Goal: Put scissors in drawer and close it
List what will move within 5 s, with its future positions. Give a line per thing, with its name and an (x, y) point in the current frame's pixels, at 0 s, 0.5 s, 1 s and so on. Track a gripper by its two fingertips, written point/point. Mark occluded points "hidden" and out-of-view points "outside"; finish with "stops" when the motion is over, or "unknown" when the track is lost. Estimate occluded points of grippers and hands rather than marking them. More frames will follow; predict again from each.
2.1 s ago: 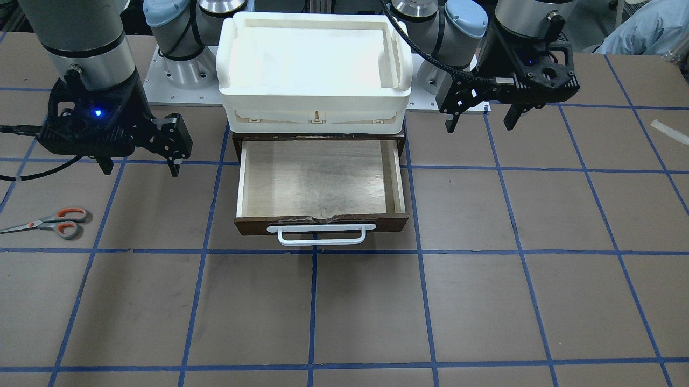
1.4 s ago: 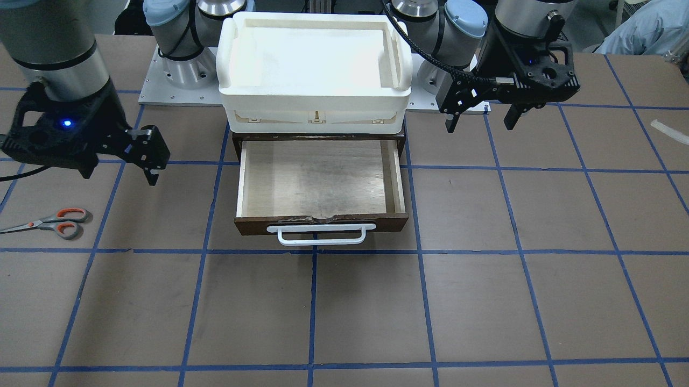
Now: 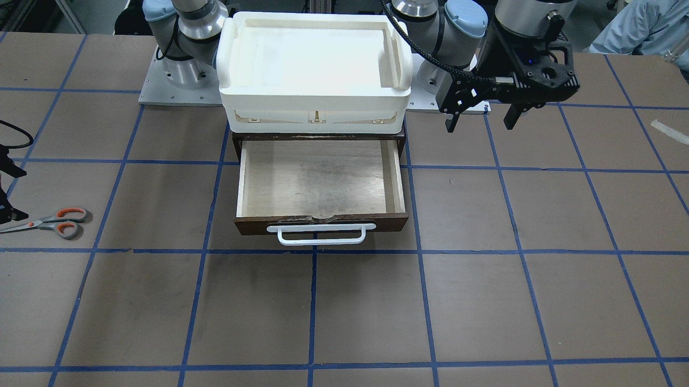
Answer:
orange-handled scissors: (48, 224) (48, 224) (48, 224) (48, 224) (48, 224) (48, 222) (48, 221) (51, 218) (59, 210) (68, 203) (100, 196)
robot's right gripper: (26, 216)/(25, 177) (33, 223)/(37, 186) (36, 230)/(39, 197) (39, 235)/(43, 204) (42, 237)/(46, 207) (46, 234)/(48, 210) (47, 229)/(49, 216) (43, 230)/(44, 218) (25, 234)/(27, 221) (37, 220)/(39, 206) (95, 201)/(95, 187)

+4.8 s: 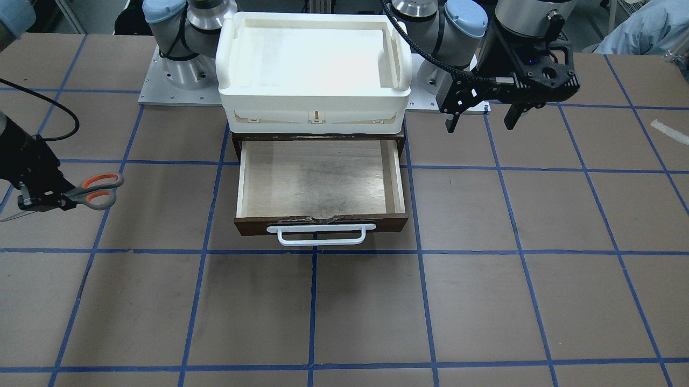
orange-handled scissors: (73, 198) (160, 192) (248, 186) (297, 184) (310, 185) (322, 187) (322, 186) (322, 186) (321, 188) stops
robot's left gripper: (504, 125)/(450, 129) (504, 125)/(450, 129) (504, 125)/(450, 129) (504, 125)/(450, 129) (504, 125)/(449, 129) (503, 125)/(449, 129) (503, 126)/(449, 129) (502, 128)/(448, 132) (498, 133)/(445, 137) (496, 131)/(443, 135) (482, 136)/(432, 145)
robot's right gripper: (73, 206)/(73, 192) (164, 193)/(163, 178) (255, 189)/(252, 175) (312, 193)/(309, 179) (320, 195)/(317, 181) (319, 193)/(318, 180) (320, 189)/(319, 176) (321, 192)/(319, 179) (320, 193)/(319, 179) (324, 201)/(320, 172) (282, 194)/(272, 154)

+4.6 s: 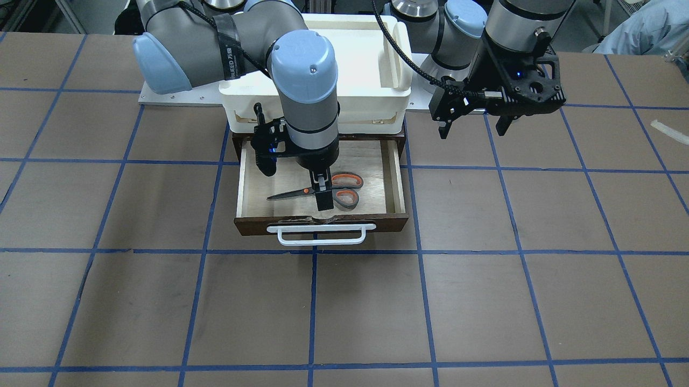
orange-handled scissors: (321, 191) (321, 191) (321, 191) (321, 191) (321, 191) (321, 191) (321, 191) (321, 189) (321, 184) (322, 173) (322, 164)
wooden drawer with white handle: (321, 189) (321, 189) (321, 189) (321, 189) (321, 189) (321, 189) (321, 189) (321, 187) (321, 183) (321, 173) (321, 165)
robot's left gripper: (496, 131)/(443, 135) (478, 138)/(429, 148) (471, 148)/(422, 157) (469, 192)/(417, 198) (424, 244)/(373, 249) (371, 276)/(323, 283) (348, 267)/(303, 272) (348, 251)/(304, 255) (348, 236)/(305, 243) (347, 218)/(305, 227) (349, 203)/(308, 212)
robot's right gripper: (324, 202)/(319, 169) (266, 192)/(255, 151) (183, 168)/(153, 134) (175, 149)/(125, 131) (182, 147)/(126, 139) (187, 142)/(127, 143) (193, 141)/(132, 145) stops

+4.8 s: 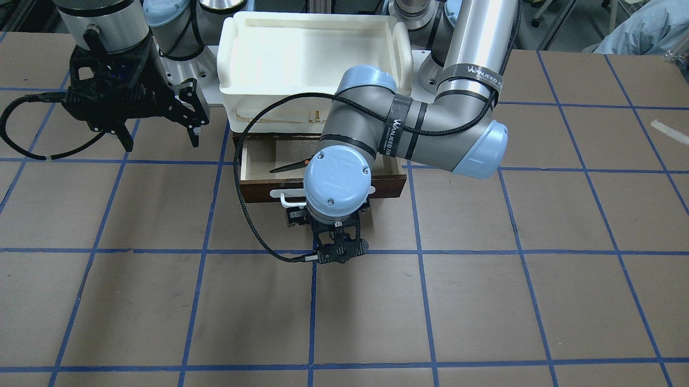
wooden drawer with white handle: (321, 167) (320, 163) (320, 159) (320, 155) stops
robot's left gripper: (348, 207)/(306, 217) (350, 192)/(309, 201) (351, 179)/(310, 189) (351, 169)/(312, 179) (349, 160)/(310, 170) (345, 168)/(305, 178) (342, 187)/(299, 193) (382, 175)/(332, 169) (472, 141)/(416, 136) (490, 127)/(435, 124) (506, 128)/(450, 129)

